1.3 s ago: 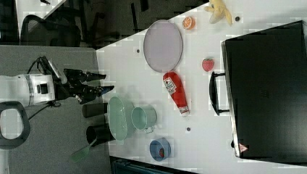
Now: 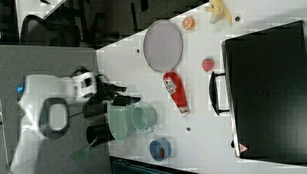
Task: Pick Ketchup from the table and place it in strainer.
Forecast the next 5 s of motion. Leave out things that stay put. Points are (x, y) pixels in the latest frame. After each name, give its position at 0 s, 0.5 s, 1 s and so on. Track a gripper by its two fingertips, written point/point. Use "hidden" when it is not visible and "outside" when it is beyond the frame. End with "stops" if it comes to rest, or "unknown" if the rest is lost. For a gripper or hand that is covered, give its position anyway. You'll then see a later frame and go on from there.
red ketchup bottle: (176, 92) (176, 92) (176, 92) (176, 91) (176, 90) (174, 89) (160, 91) (140, 97) (122, 107) (105, 118) (116, 118)
black two-finger gripper: (126, 89)/(140, 99) (146, 87)/(154, 90) (161, 85)/(165, 86) (170, 88)/(171, 88) (179, 90)/(176, 90) (179, 91)/(175, 91) (165, 93)/(162, 93) (144, 99)/(141, 99) (125, 111)/(123, 110) (107, 122)/(105, 121) (113, 123)/(112, 122)

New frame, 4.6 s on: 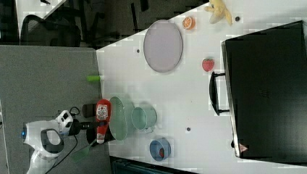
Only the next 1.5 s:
red ketchup bottle: (103, 119) (117, 118) (121, 118) (121, 118)
black two-finger gripper: (105, 124)/(103, 123) (114, 123)/(113, 122) (107, 120)/(110, 118) (94, 117)/(102, 114)

